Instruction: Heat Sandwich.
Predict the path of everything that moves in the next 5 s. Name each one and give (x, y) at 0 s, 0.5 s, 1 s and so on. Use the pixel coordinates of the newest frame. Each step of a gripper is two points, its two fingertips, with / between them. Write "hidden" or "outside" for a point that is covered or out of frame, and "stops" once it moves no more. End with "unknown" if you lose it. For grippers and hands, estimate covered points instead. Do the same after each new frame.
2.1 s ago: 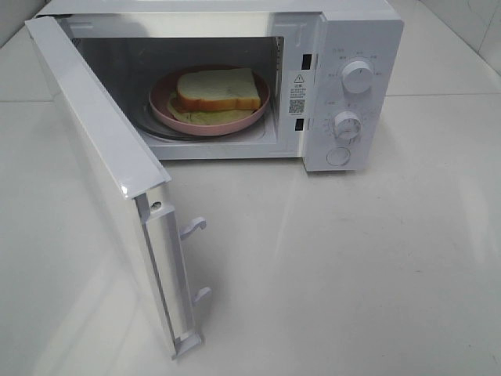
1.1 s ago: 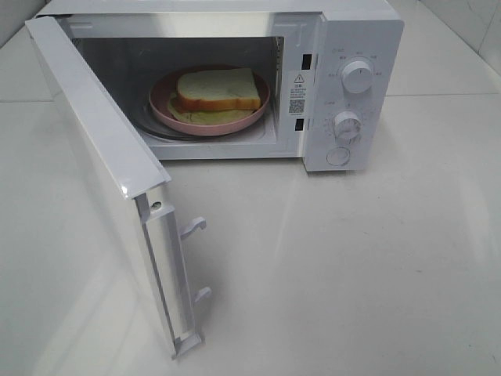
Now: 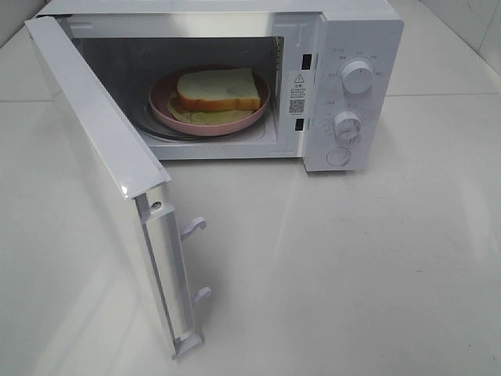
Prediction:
white microwave door: (114, 174) (114, 174) (114, 174) (114, 174) (114, 174) (114, 174) (126, 168) (145, 157) (165, 138) (182, 112) (184, 102)
left gripper: outside outside outside outside outside outside outside outside (142, 114)/(147, 120) (201, 90)/(207, 94) (231, 81)/(237, 85)

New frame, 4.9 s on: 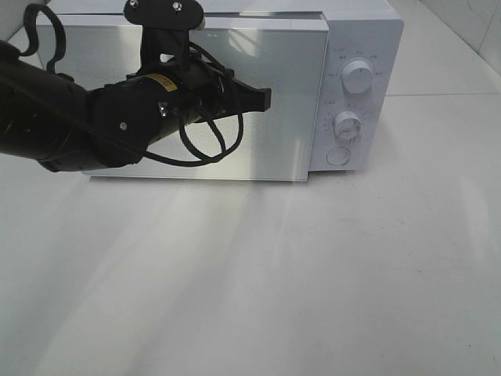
left gripper: (227, 80)/(233, 84) (247, 88)/(253, 92) (253, 81)/(258, 85) (245, 81)/(251, 85) (228, 88)/(233, 92) (198, 110)/(203, 115) (145, 129)/(148, 136) (34, 161)/(35, 168) outside outside outside

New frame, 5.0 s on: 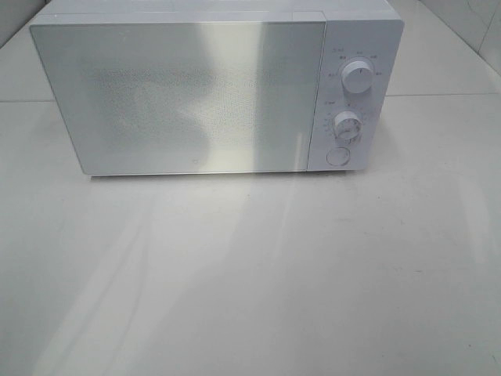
right gripper: outside outside outside outside outside outside outside outside (439, 92)/(443, 83) (419, 77)/(425, 68) (390, 95)/(416, 92)

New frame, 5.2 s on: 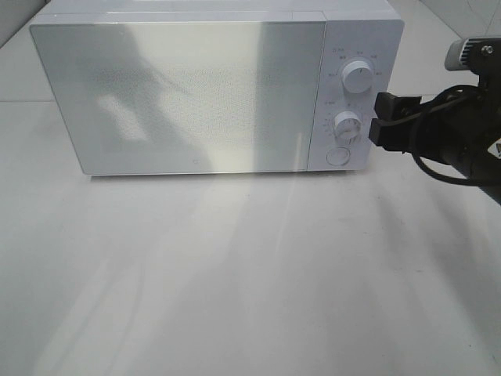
right gripper: (379, 103)/(413, 103) (366, 128)/(404, 128) (360, 141)/(400, 141) (342, 144)/(384, 144) (327, 137)/(370, 137) (323, 123)/(366, 123) (319, 122)/(364, 122) (330, 125)/(360, 125) (334, 124)/(359, 127) (336, 120)/(358, 130) (341, 115)/(354, 136)

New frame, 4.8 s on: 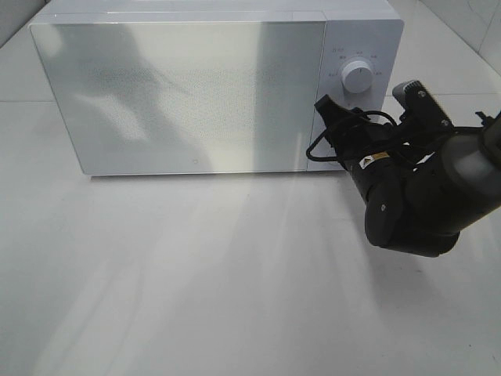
right gripper: (337, 117)/(357, 134) (346, 113)/(348, 138) (349, 113)/(344, 138) (351, 113)/(343, 138) (349, 110)/(339, 143) (347, 106)/(334, 150) (345, 107)/(332, 159) (345, 115)/(337, 169) (354, 128)/(346, 177) (378, 146)/(362, 182) (395, 190)/(390, 211)

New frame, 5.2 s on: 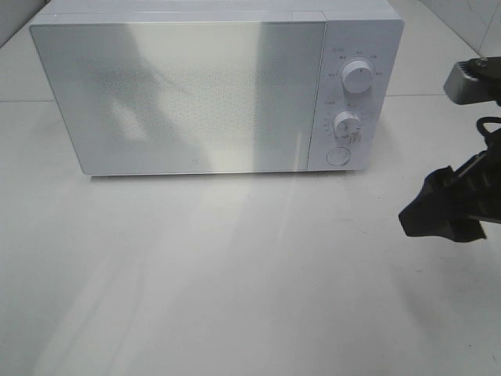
right gripper: (401, 215)/(406, 229) outside outside outside outside outside outside (442, 77)/(450, 67) (403, 110)/(423, 106) (368, 143)/(397, 143) (347, 169)/(376, 169)

